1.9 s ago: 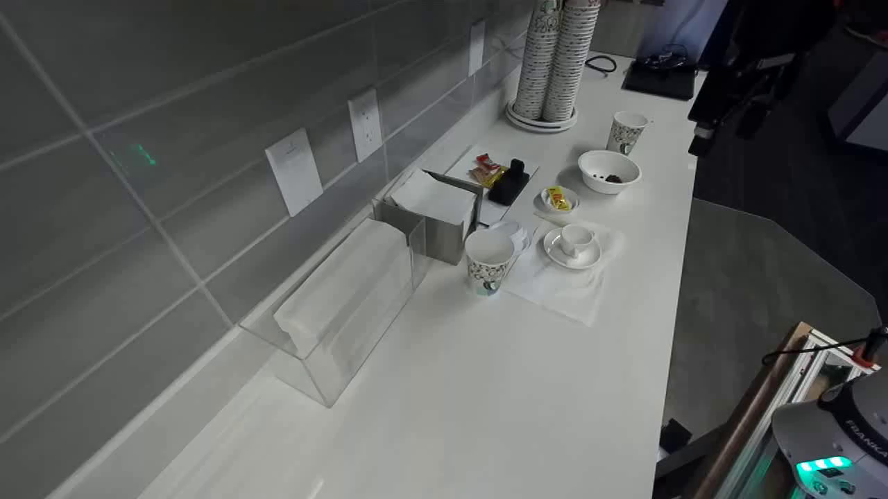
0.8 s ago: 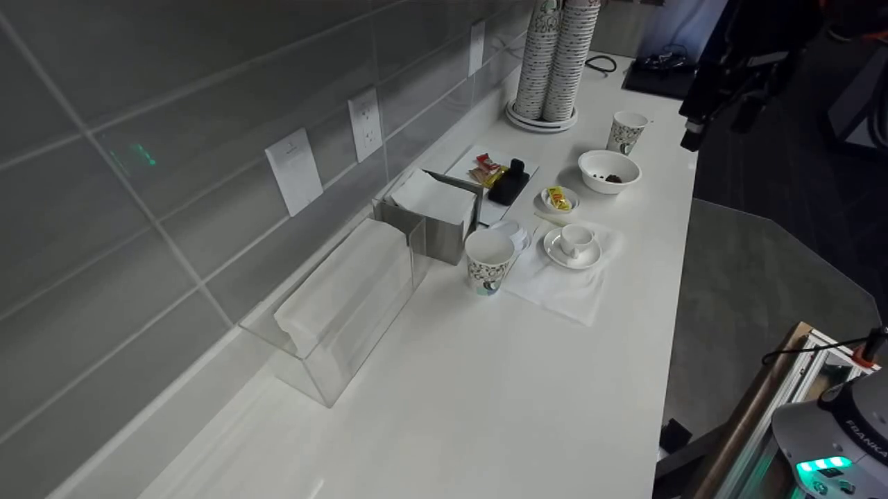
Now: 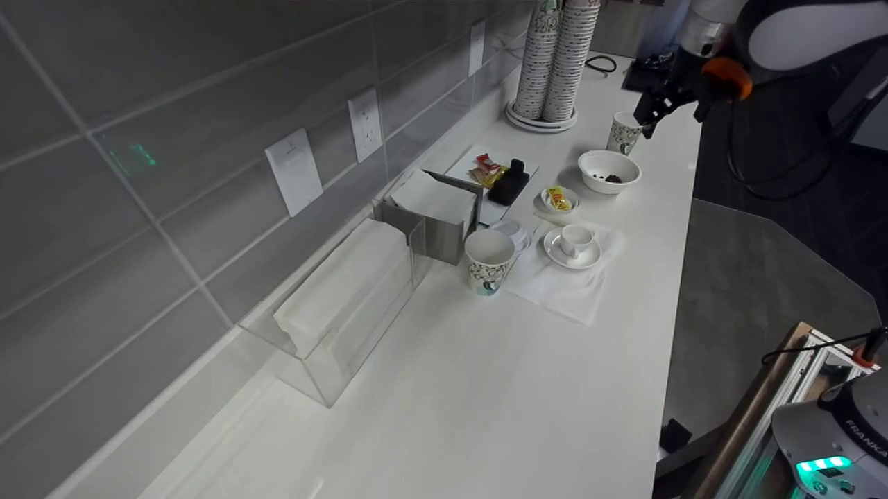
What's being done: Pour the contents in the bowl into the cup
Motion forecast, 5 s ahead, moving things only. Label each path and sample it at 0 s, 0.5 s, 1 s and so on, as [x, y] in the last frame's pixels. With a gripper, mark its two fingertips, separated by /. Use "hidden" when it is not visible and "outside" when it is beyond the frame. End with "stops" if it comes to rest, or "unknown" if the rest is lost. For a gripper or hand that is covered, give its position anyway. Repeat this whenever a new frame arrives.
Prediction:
white bowl: [609, 172] [609, 172] [609, 172] [609, 172] [609, 172] [609, 172] [608, 169] [602, 161] [603, 142] [610, 118] [626, 94]
gripper: [696, 117]/[648, 132] [677, 149]/[637, 164] [675, 147]/[635, 163] [642, 157]/[610, 175] [607, 169]/[584, 190] [597, 173]/[585, 185] [593, 175]/[590, 177] [589, 155]/[587, 157] [589, 130]/[586, 131] [591, 104]/[589, 105] [619, 74]/[617, 74]

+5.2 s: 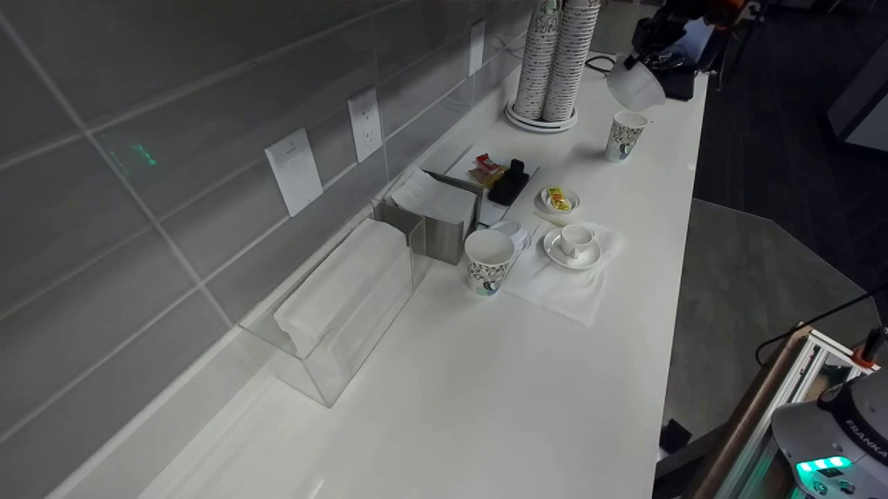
white bowl: [635, 85] [648, 77] [649, 75] [643, 76] [635, 78] [627, 79] [627, 75] [628, 71] [633, 67] stops
gripper: [631, 67]/[628, 67] [647, 58]/[645, 58] [647, 57]/[645, 57] [644, 60]/[642, 59] [639, 58]/[637, 57] [631, 58]/[629, 56] [634, 54]/[632, 51] [636, 47]/[635, 44] [643, 42]/[642, 38] stops

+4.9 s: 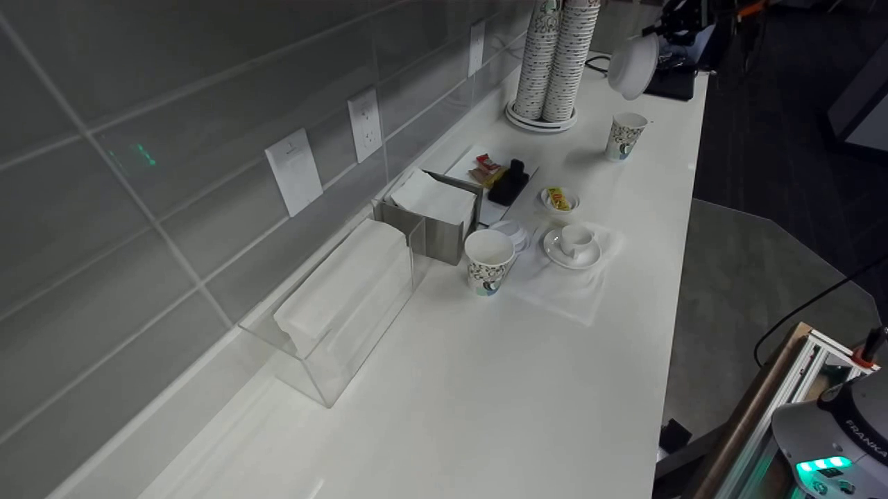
white bowl: [633, 67] [635, 63] [632, 62] [628, 61] [614, 72] [597, 86] [577, 100] [565, 108] [551, 116] [537, 123] [534, 128]
gripper: [644, 40]/[643, 37] [647, 35]/[647, 31] [651, 32]/[651, 29] [639, 33]/[639, 29] [614, 46]/[612, 45] [591, 73]/[589, 73] [575, 95]/[573, 96] [567, 101]/[566, 102] [555, 117]/[555, 120] [540, 132]/[540, 135] [540, 137]/[540, 142]

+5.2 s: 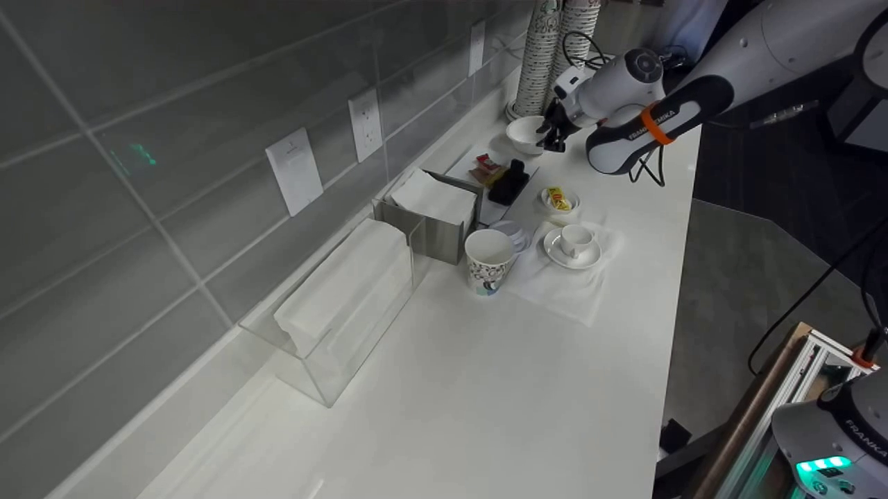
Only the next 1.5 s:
gripper: [538, 132]/[539, 144] [550, 94]/[549, 124] [599, 46]/[588, 78] [671, 22]/[645, 48]

